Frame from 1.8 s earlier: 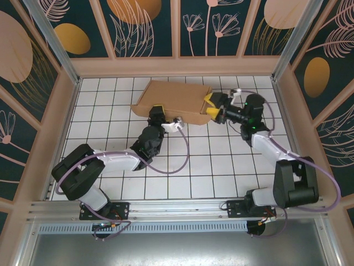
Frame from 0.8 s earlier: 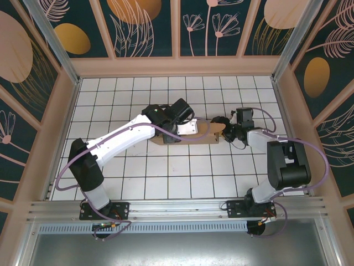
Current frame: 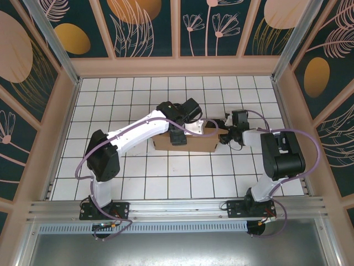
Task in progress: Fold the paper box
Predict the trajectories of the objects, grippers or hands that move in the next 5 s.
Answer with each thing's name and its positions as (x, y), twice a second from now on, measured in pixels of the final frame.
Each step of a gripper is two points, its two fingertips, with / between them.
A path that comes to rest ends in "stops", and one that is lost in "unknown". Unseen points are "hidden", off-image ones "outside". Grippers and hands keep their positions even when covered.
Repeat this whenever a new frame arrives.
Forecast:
brown cardboard box: (186, 139) (188, 136) (188, 134) (187, 133) stops
robot's left gripper: (179, 128)/(180, 141) (181, 126)/(182, 138) (182, 124)/(184, 137) (182, 123)/(184, 136) (181, 118)/(186, 138) (159, 92)/(179, 102) (145, 117)/(145, 117) (148, 121)/(149, 121) (151, 128)/(151, 128) (153, 127)/(153, 127) (152, 106)/(152, 105)
robot's right gripper: (205, 127)/(213, 135) (228, 111)/(235, 119) (216, 108)/(218, 109) (208, 120)/(210, 121) (209, 117)/(210, 119) (208, 116)/(210, 118) stops

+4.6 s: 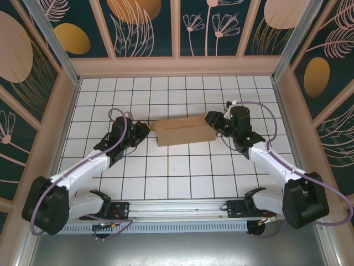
brown cardboard box: (185, 131) (186, 131) (187, 131) (188, 130) (188, 130) (187, 130) (186, 130) (186, 129) (183, 128) (179, 126) (175, 124)
robot's left gripper: (148, 127)/(148, 127) (162, 108)/(162, 107) (172, 121)/(172, 121) (173, 120)/(173, 120) (172, 120)/(173, 120) (172, 120)/(172, 120) (171, 119)/(171, 119) (169, 118)/(169, 118) (166, 115)/(166, 115) (161, 111)/(161, 111) (159, 103)/(165, 101)
robot's right gripper: (206, 116)/(208, 118) (206, 116)/(208, 118) (205, 115)/(209, 118) (228, 115)/(232, 119) (226, 117)/(229, 120) (223, 119)/(226, 122) (223, 119)/(226, 122) (226, 127)/(227, 129) (212, 130)/(213, 132) (205, 132)/(206, 134) (219, 114)/(224, 119)

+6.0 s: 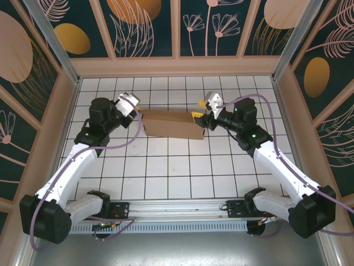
robot's left gripper: (130, 100)/(137, 106) (134, 108)/(139, 116) (136, 110)/(138, 115) (137, 112)/(139, 115) (137, 110)/(139, 114) (138, 111)/(138, 111) (139, 111)/(139, 111) (140, 111)/(140, 111) stops
robot's right gripper: (193, 113)/(199, 104) (199, 123)/(205, 113) (202, 128)/(208, 118) (200, 128)/(205, 119) (202, 125)/(208, 118) (205, 121)/(210, 116) (211, 121)/(214, 112) (210, 122)/(212, 115) (211, 114)/(212, 111) (211, 114)/(212, 112) (211, 111)/(211, 111)

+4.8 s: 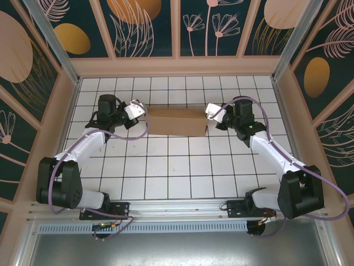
brown cardboard box: (176, 121) (177, 118) (177, 114) (178, 112) (178, 113) (178, 113) stops
robot's left gripper: (142, 110)/(142, 110) (144, 107)/(144, 107) (145, 101)/(145, 102) (147, 102)/(147, 102) (148, 103)/(148, 103) (147, 104)/(147, 104) (146, 105)/(146, 105) (145, 105)/(146, 105) (146, 110)/(146, 110) stops
robot's right gripper: (211, 112)/(211, 112) (210, 108)/(210, 108) (210, 105)/(210, 105) (209, 102)/(209, 102) (209, 102)/(209, 102) (209, 103)/(209, 103) (210, 107)/(210, 107) (210, 106)/(210, 106) (210, 109)/(210, 109) stops

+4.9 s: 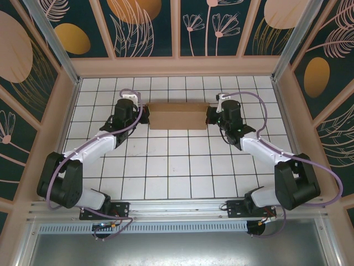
robot's left gripper: (147, 110)/(147, 110) (147, 108)/(147, 108) (147, 107)/(148, 107) (147, 107)/(148, 107) (143, 113)/(149, 112) (149, 107)/(151, 106) (150, 104)/(153, 104) (148, 104)/(153, 104) (145, 109)/(146, 109) (146, 99)/(152, 99) (151, 103)/(153, 103)
robot's right gripper: (209, 109)/(209, 109) (204, 107)/(210, 107) (205, 96)/(210, 96) (191, 95)/(193, 95) (191, 99)/(193, 99) (189, 97)/(195, 97) (190, 100)/(195, 99) stops

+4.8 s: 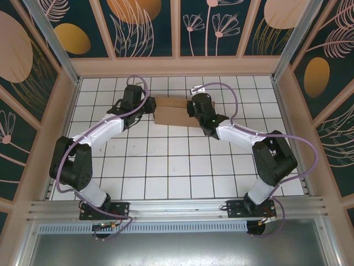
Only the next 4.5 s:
brown cardboard box: (183, 112) (183, 112) (183, 112) (183, 112) (183, 111) (183, 111) (181, 118) (179, 124) (178, 124) (180, 117)
robot's left gripper: (149, 103)/(153, 102) (152, 102)/(152, 102) (151, 101)/(151, 101) (151, 102)/(151, 102) (152, 102)/(152, 102) (152, 101)/(152, 101) (151, 113)/(151, 113) (145, 136)/(151, 134) (142, 120)/(150, 118) (151, 119)/(154, 118)
robot's right gripper: (192, 101)/(197, 100) (190, 101)/(195, 99) (208, 91)/(216, 92) (213, 103)/(220, 105) (212, 106)/(218, 107) (212, 105)/(218, 106) (211, 112)/(215, 113) (210, 128)/(217, 129) (206, 125)/(214, 127) (206, 117)/(209, 119)

